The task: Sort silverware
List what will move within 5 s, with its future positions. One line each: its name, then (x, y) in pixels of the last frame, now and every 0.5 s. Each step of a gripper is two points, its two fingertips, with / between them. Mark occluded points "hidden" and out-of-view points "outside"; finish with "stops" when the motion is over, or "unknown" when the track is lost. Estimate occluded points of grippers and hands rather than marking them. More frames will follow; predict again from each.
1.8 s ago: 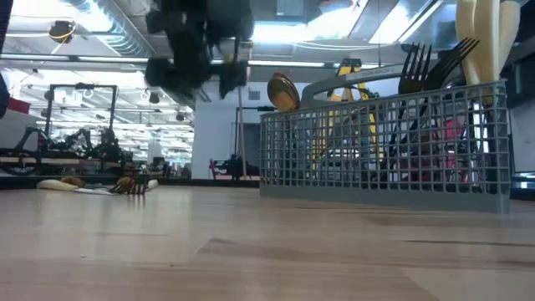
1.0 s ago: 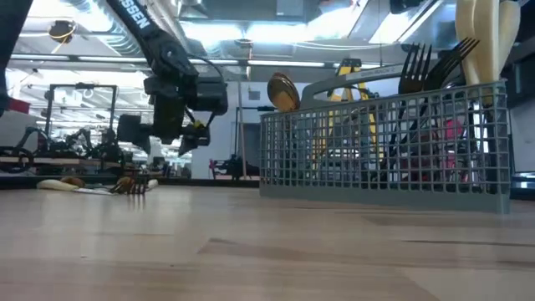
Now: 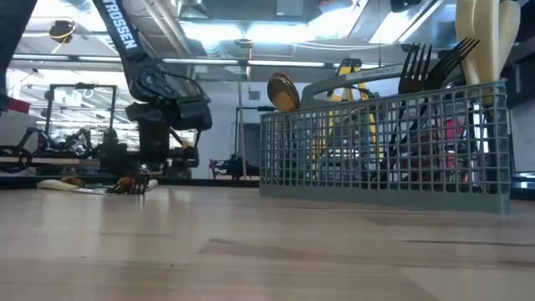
cream-handled knife: (144, 186) (144, 186) (144, 186) (145, 186) (149, 186) (156, 186) (164, 181) (176, 137) (187, 80) hidden hidden
left gripper: (135, 183)/(168, 182) (138, 185)/(169, 185) (140, 188)/(170, 188) (142, 188)/(169, 188) (147, 189)/(165, 189) (153, 189)/(163, 189) (160, 185)/(170, 185) (174, 138)/(184, 137) (188, 74)/(199, 72) outside outside

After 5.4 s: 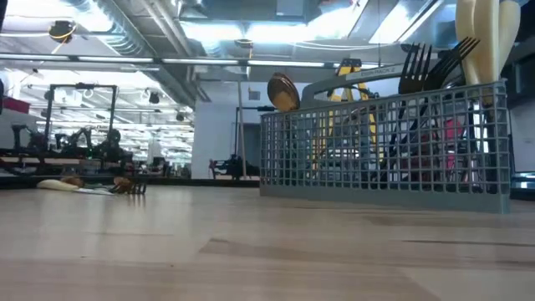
cream-handled knife: hidden hidden hidden hidden hidden hidden hidden hidden hidden (470, 79) (477, 90)
right gripper: outside outside outside outside outside outside outside outside outside (449, 28)/(472, 25) (448, 33)/(484, 27)

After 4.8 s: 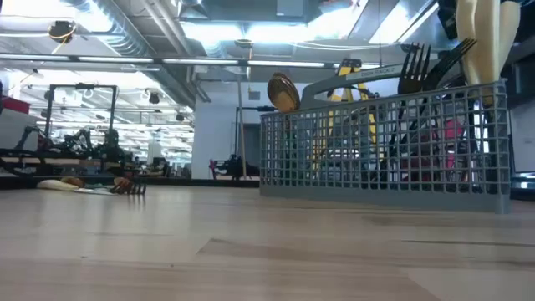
black fork: (132, 187) (132, 187) (132, 187) (132, 187) (132, 187) (132, 187) (132, 187) (132, 187) (134, 185) (151, 172) (166, 156)
black fork: (109, 187) (109, 187) (109, 187) (109, 187) (109, 187) (109, 187) (108, 187) (107, 187) (106, 187) (99, 188) (94, 188)
left gripper: outside outside (217, 92)/(251, 84) (178, 118)/(212, 110) (135, 150)/(168, 141) (120, 173)/(148, 164) (122, 184)/(153, 177) (123, 191)/(143, 190) (136, 189)/(144, 189) (161, 178)/(169, 177) (185, 163)/(192, 161)
right gripper: (450, 39)/(483, 33) (444, 15)/(481, 9) outside outside outside outside outside outside outside outside outside

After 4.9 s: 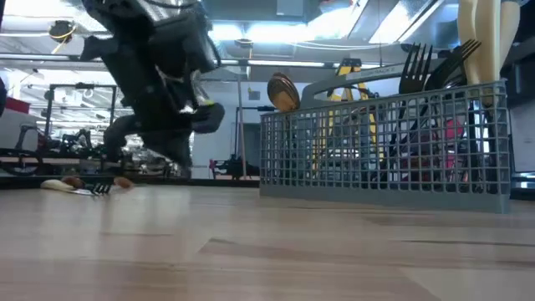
black fork: (166, 161) (167, 140) hidden hidden hidden hidden (382, 14) (363, 49) (367, 91) (366, 114) (365, 124)
left gripper: (184, 167)/(191, 166) (191, 148)/(198, 145) outside outside outside outside (380, 20)/(387, 16) (376, 56)/(382, 52) (384, 88)/(390, 84) (382, 90)/(399, 79) (378, 37)/(392, 17)

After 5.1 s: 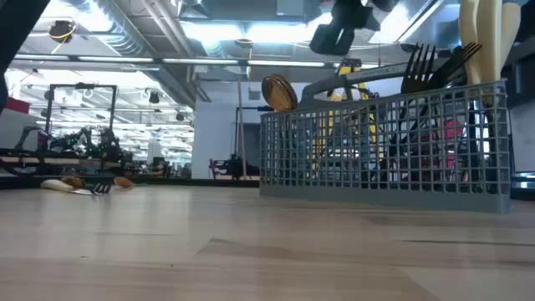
black fork: (365, 125) (365, 125) (365, 125) (365, 125) (365, 125) (369, 124) (382, 119) (401, 112) (420, 105) (402, 114) (391, 120)
left gripper: (378, 30)/(391, 10) (331, 31)/(336, 28) (322, 78)/(328, 75) (329, 94)/(336, 91) (336, 110)/(344, 107) (354, 110)/(361, 107) (374, 100)/(381, 96) (397, 82)/(403, 77) (419, 64)/(425, 59) (421, 31)/(439, 27) (422, 11)/(447, 8)

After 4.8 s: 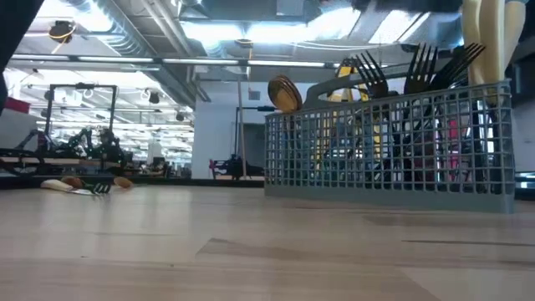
black fork: (94, 188) (94, 188) (94, 188) (94, 188) (94, 188) (95, 188) (97, 188) (121, 170) (143, 133) (178, 85) hidden
cream-handled knife: (69, 188) (69, 188) (69, 188) (69, 188) (67, 188) (66, 188) (64, 188) (58, 189) (53, 190) stops
left gripper: (422, 11)/(447, 8) outside (176, 79)/(183, 77) (113, 155)/(120, 149) (98, 178)/(105, 172) (95, 186)/(102, 183) (93, 193)/(100, 191) (108, 177)/(115, 175) (142, 134)/(148, 131) (180, 80)/(187, 76) (208, 24)/(215, 21)

